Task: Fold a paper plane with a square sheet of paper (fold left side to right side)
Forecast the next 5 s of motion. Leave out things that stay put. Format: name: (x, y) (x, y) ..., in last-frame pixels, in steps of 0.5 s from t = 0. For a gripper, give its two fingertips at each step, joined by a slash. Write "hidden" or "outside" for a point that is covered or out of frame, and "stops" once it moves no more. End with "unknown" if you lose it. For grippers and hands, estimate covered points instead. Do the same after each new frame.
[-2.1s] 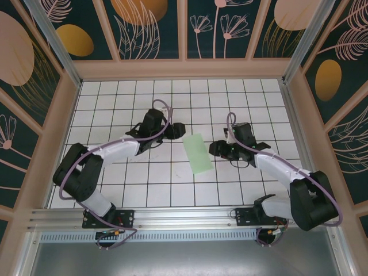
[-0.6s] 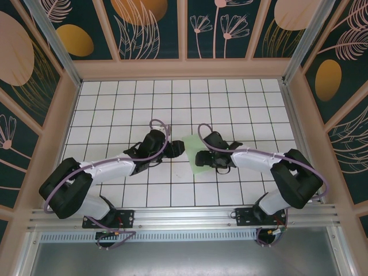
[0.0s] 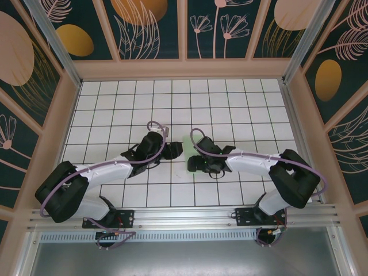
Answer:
robot's left gripper: (171, 147)/(181, 146) (176, 151)/(184, 150) (182, 157)/(190, 156) (183, 159)/(190, 158) (183, 160)/(190, 159) (183, 160)/(190, 159) (183, 161)/(190, 160) (183, 161)/(189, 160) (184, 157)/(190, 156) (186, 160)/(193, 160) (186, 160)/(193, 160)
robot's right gripper: (192, 167)/(208, 168) (192, 160)/(206, 163) (205, 142)/(216, 146) (201, 137)/(211, 141) (198, 135)/(208, 139) (194, 133)/(204, 137) (192, 133)/(203, 137) (192, 131)/(204, 134) stops

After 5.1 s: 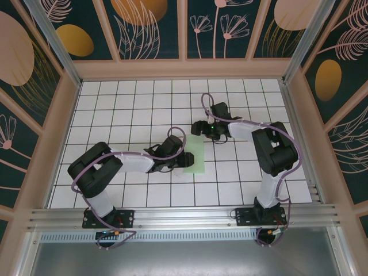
robot's left gripper: (186, 160)/(193, 160) (186, 161)/(193, 160) (186, 161)/(193, 160) (185, 157)/(194, 157) (182, 155)/(192, 157) (195, 163)/(207, 168) (196, 167)/(209, 172) (197, 165)/(204, 168) (199, 167)/(200, 167) (202, 165)/(202, 165) (201, 161)/(201, 161)
robot's right gripper: (193, 132)/(205, 135) (192, 134)/(203, 137) (194, 136)/(202, 138) (195, 140)/(201, 142) (195, 143)/(200, 145) (196, 143)/(199, 144) (196, 143)/(199, 144) (196, 143)/(199, 144) (196, 143)/(199, 145) (203, 128)/(212, 132) (213, 158)/(214, 159)

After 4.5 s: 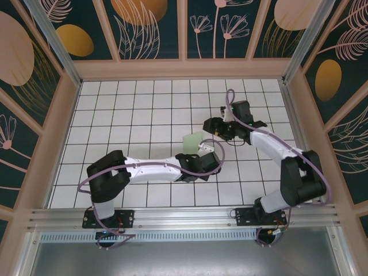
robot's left gripper: (202, 165)/(202, 165) (201, 161)/(201, 161) (201, 161)/(201, 161) (197, 162)/(198, 162) (193, 157)/(194, 157) (190, 159)/(191, 159) (185, 160)/(186, 160) (185, 157)/(186, 158) stops
robot's right gripper: (203, 128)/(212, 133) (213, 157)/(214, 158) (205, 167)/(206, 168) stops

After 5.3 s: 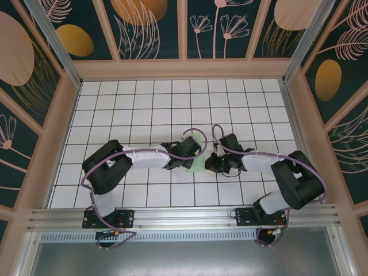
robot's right gripper: (206, 167)/(206, 168) (206, 167)/(207, 168) (206, 167)/(207, 168) (205, 167)/(206, 168) (205, 167)/(206, 168) (205, 167)/(206, 168) (205, 164)/(208, 166) (203, 155)/(204, 156) (197, 152)/(198, 153) (195, 152)/(197, 152) (194, 152)/(195, 153)

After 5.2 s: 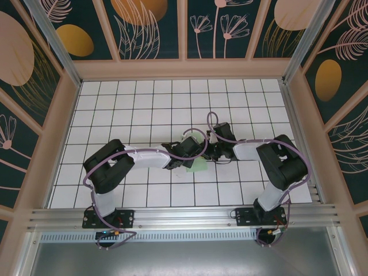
robot's left gripper: (185, 155)/(186, 156) (185, 155)/(186, 155) (185, 154)/(186, 155) (180, 149)/(188, 151) (192, 163)/(199, 164) (192, 165)/(199, 167) (190, 166)/(197, 168) (187, 168)/(194, 170) (185, 172)/(192, 172) (184, 164)/(192, 165) (191, 163)/(198, 164)

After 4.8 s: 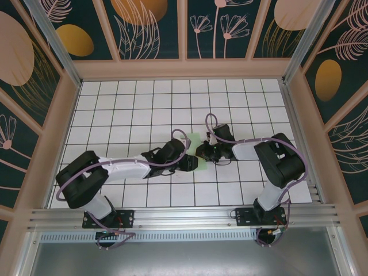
robot's left gripper: (189, 161)/(197, 162) (190, 166)/(197, 167) (188, 168)/(194, 169) (188, 168)/(194, 169) (187, 168)/(194, 169) (187, 168)/(194, 169) (188, 168)/(194, 169) (188, 168)/(194, 168) (187, 166)/(193, 167) (197, 156)/(204, 157) (196, 159)/(202, 160)

